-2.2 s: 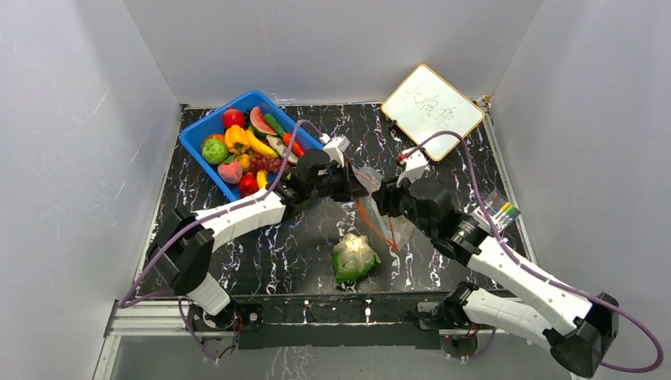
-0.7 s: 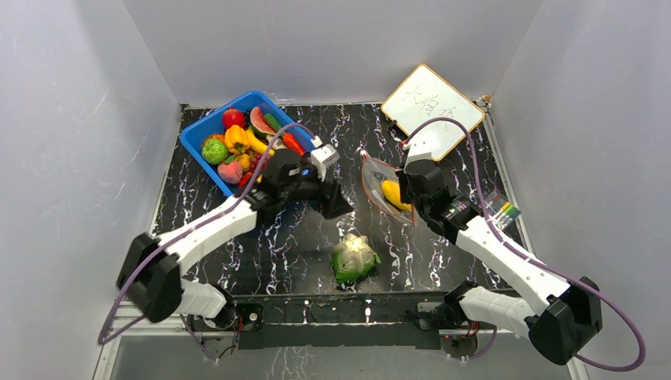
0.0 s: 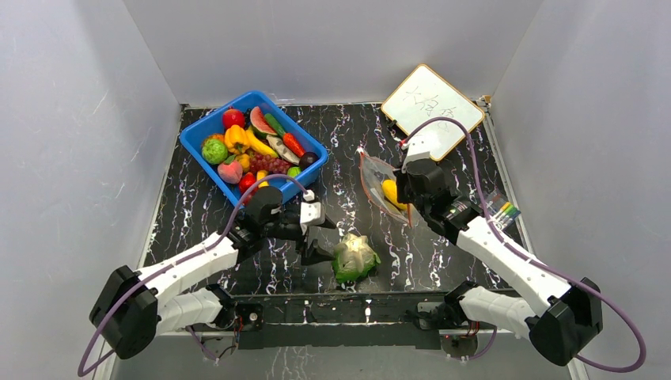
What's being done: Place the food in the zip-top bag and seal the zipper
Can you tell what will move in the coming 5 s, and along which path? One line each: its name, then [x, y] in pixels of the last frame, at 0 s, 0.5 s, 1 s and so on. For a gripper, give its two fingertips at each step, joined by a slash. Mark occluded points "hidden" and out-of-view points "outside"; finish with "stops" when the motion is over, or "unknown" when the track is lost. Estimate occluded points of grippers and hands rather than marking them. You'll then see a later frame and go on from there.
clear zip-top bag with orange zipper: [390, 189] [390, 189] [389, 191] [384, 197] [376, 198] [367, 201] [362, 205] [355, 200] [358, 195] [361, 191] [363, 189]
green and white toy lettuce: [354, 258] [354, 258] [354, 259] [356, 257] [364, 249] [369, 241] [365, 236] [358, 223] [355, 217] [351, 212] [346, 207]
yellow toy mango: [396, 195] [396, 196] [393, 197] [389, 199] [374, 199] [367, 200] [364, 207] hidden hidden hidden [374, 196]
robot's left gripper: [337, 229]/[337, 257] [345, 240]/[346, 267] [349, 251]/[349, 253] [353, 246]/[353, 247] [356, 239]/[357, 239] [356, 230]/[357, 230] [352, 225]/[353, 225] [348, 214]/[349, 213] [345, 207]/[350, 200] [347, 200]/[347, 200] [338, 193]/[339, 193]
robot's right gripper: [399, 181]/[399, 181] [397, 177]/[397, 177] [397, 183]/[397, 183] [390, 185]/[390, 185] [385, 176]/[385, 176] [373, 194]/[373, 194] [369, 199]/[369, 199] [357, 211]/[357, 211] [355, 206]/[355, 206] [352, 209]/[352, 209] [347, 213]/[347, 213]

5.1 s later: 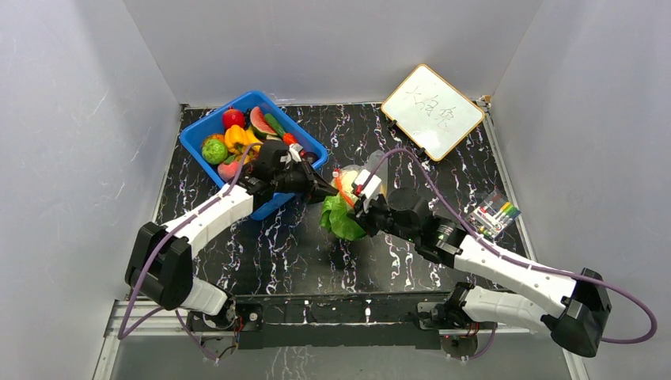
clear zip-top bag with orange zipper: [363, 188] [358, 185] [353, 194] [348, 204] [350, 217] [352, 217] [352, 215] stops
green and white toy lettuce: [345, 206] [338, 200] [320, 219] [299, 242] [299, 248] [301, 249] [304, 249] [310, 248] [312, 248] [311, 249] [313, 240]
yellow toy mango: [374, 196] hidden hidden [334, 228] [338, 238] [339, 239] [341, 239] [344, 238] stops
robot's left gripper: [339, 194]/[339, 194] [330, 188]/[331, 186] [310, 172]/[322, 165] [287, 209]/[304, 209] [268, 222]/[292, 224] [281, 228]/[301, 230] [298, 233]/[299, 233] [297, 205]/[299, 205] [301, 184]/[309, 186] [277, 231]/[301, 213] [289, 253]/[306, 227]
robot's right gripper: [347, 214]/[347, 214] [334, 213]/[334, 213] [343, 195]/[343, 195] [352, 198]/[352, 198] [364, 206]/[364, 206] [365, 207]/[370, 205] [372, 198]/[372, 198] [367, 197]/[367, 197] [362, 197]/[362, 197] [368, 198]/[368, 198] [370, 198]/[370, 198]

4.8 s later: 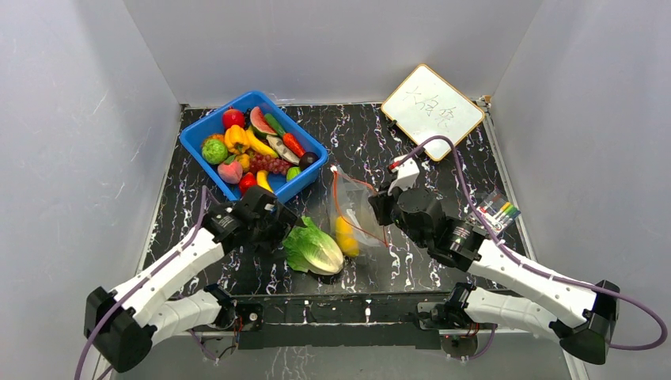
green and white toy lettuce: [311, 249] [315, 228] [319, 203] [323, 178] [327, 154] [326, 158] [325, 167] [319, 174] [313, 171] [314, 175] [321, 181]
yellow toy mango: [347, 237] [349, 236] [350, 234] [352, 233] [354, 231] [356, 232] [357, 234] [365, 232] [361, 222] [368, 219] [369, 221]
robot's left gripper: [289, 253]/[305, 227] [301, 258]/[315, 237] [307, 241]/[309, 239] [302, 198]/[303, 197] [317, 157]/[319, 157] [320, 164]/[322, 165] [321, 175]/[323, 175] [315, 183]/[316, 182] [306, 178]/[306, 177] [323, 186]/[324, 185] [310, 190]/[317, 185]
robot's right gripper: [370, 198]/[370, 198] [366, 202]/[369, 201] [369, 202]/[369, 202] [365, 202]/[365, 202] [357, 196]/[357, 196] [347, 185]/[347, 185] [348, 179]/[348, 179] [339, 176]/[339, 176] [330, 176]/[330, 176] [328, 174]/[328, 174] [343, 176]/[343, 176]

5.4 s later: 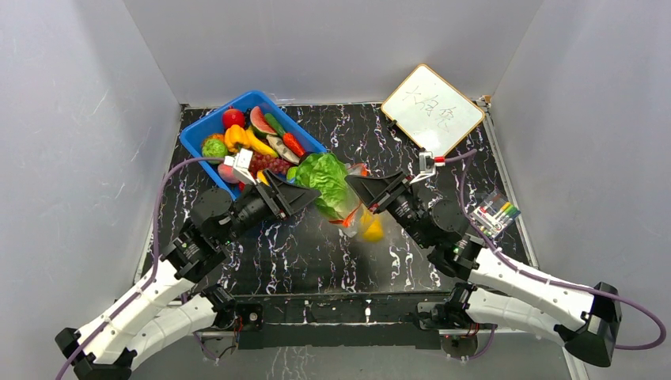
clear zip-top bag with orange zipper: [363, 207] [360, 189] [356, 193] [366, 208] [375, 215] [388, 221] [389, 221] [390, 218] [387, 214] [361, 211] [349, 218]
green and white toy lettuce: [326, 186] [310, 223] [300, 243] [303, 235] [306, 229] [307, 226] [307, 228] [305, 222] [309, 206] [325, 173] [319, 175]
yellow toy mango: [370, 224] [371, 213] [356, 218] [362, 230] [376, 234] [386, 239] [387, 239] [388, 237] [387, 230] [365, 227] [354, 233]
robot's left gripper: [310, 196]/[320, 192] [298, 192]/[307, 192] [297, 212]/[312, 217] [289, 222]/[311, 228] [307, 219]/[305, 247] [318, 228]/[311, 247] [317, 235]/[317, 235] [323, 216]/[323, 216] [322, 184]/[322, 184] [321, 149]/[321, 150] [306, 169]/[306, 169]
robot's right gripper: [348, 176]/[348, 176] [358, 170]/[358, 170] [359, 180]/[359, 180] [374, 199]/[374, 199] [380, 202]/[380, 202] [392, 207]/[395, 207] [395, 199]/[403, 199] [402, 192]/[402, 192] [394, 194]/[394, 194] [361, 191]/[361, 191] [346, 189]/[346, 189]

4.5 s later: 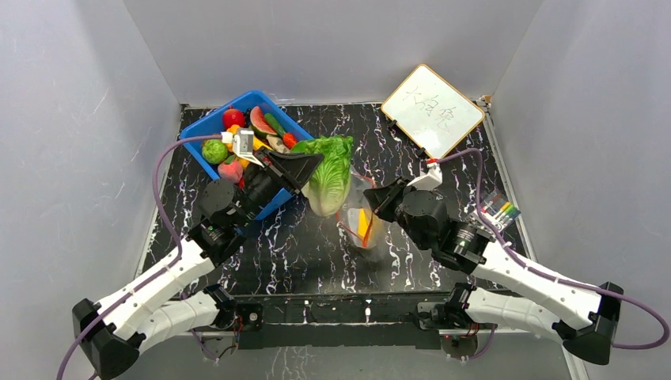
clear zip-top bag with orange zipper: [360, 211] [349, 219] [333, 214] [323, 215] [325, 209] [332, 215] [319, 195] [307, 185] [313, 186] [324, 185] [340, 188]
green and white toy lettuce: [326, 172] [318, 175] [306, 174] [299, 173] [292, 177] [286, 184] [276, 180] [265, 177] [282, 184] [305, 185] [327, 192]
yellow toy mango: [364, 227] [354, 233] [335, 230] [321, 227] [327, 223] [343, 228] [337, 205] [323, 191] [324, 195] hidden hidden
robot's left gripper: [322, 153]/[322, 153] [306, 166]/[306, 166] [291, 159]/[291, 159] [300, 169]/[300, 169] [281, 170]/[281, 170] [291, 180]/[291, 180] [284, 186]/[284, 186] [282, 186]/[282, 186] [300, 177]/[300, 177] [322, 186]/[323, 186] [319, 192]/[332, 193]
robot's right gripper: [367, 192]/[367, 192] [349, 190]/[349, 190] [340, 183]/[340, 183] [328, 177]/[328, 177] [327, 173]/[327, 173] [314, 180]/[314, 180] [302, 171]/[302, 171] [285, 158]/[285, 158] [282, 161]/[282, 161] [301, 180]/[301, 180] [326, 181]/[326, 181]

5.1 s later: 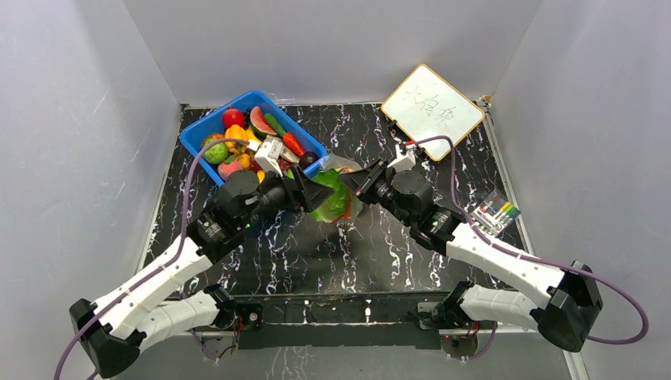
clear zip-top bag with orange zipper: [344, 189] [371, 195] [375, 188] [373, 189] [372, 189] [371, 190] [366, 197] [360, 204] [357, 208] [371, 195] [374, 205]
green and white toy lettuce: [331, 194] [342, 189] [342, 183] [339, 185] [337, 186] [343, 189] [350, 193] [358, 198] [365, 201] [372, 198] [374, 207]
yellow toy mango: hidden [389, 204] [391, 193] [388, 194] [387, 192] [388, 195] [373, 206] [357, 217] [347, 226] [367, 223] hidden
robot's left gripper: [317, 187]/[332, 189] [298, 206]/[308, 204] [319, 221]/[323, 218] [331, 213]/[333, 209] [331, 211]/[334, 207] [338, 209]/[338, 209] [339, 176]/[339, 176] [357, 199]/[357, 199] [361, 193]/[361, 193] [353, 180]/[353, 180] [356, 189]/[356, 189]
robot's right gripper: [340, 177]/[340, 177] [356, 166]/[356, 166] [358, 155]/[358, 155] [356, 157]/[356, 157] [351, 158]/[351, 158] [357, 169]/[357, 169] [380, 179]/[380, 179] [361, 174]/[361, 174] [378, 190]/[378, 190] [390, 184]/[390, 184] [391, 188]/[391, 188]

